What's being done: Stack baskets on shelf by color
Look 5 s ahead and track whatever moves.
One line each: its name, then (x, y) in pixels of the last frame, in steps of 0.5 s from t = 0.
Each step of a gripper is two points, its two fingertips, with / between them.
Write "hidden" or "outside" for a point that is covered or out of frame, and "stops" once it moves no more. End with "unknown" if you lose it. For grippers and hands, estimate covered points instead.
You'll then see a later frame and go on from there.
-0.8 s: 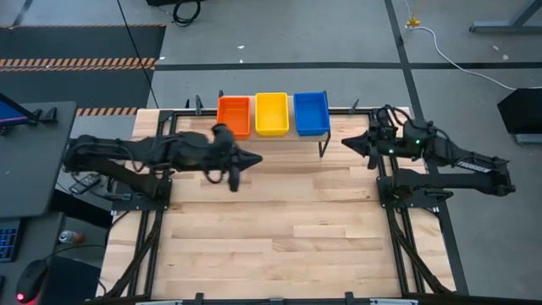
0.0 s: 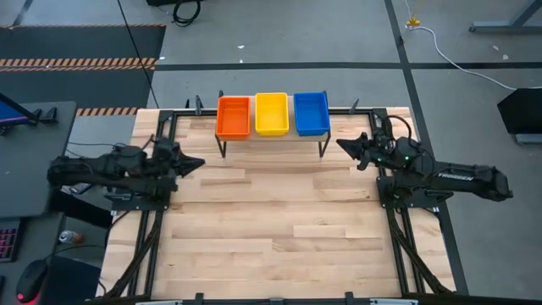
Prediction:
robot's left gripper: (207, 162)/(207, 162) (204, 161)/(204, 161) (213, 170)/(213, 170) stops
robot's right gripper: (336, 139)/(336, 139) (340, 138)/(340, 138) (335, 151)/(335, 151) (333, 169)/(332, 169) stops

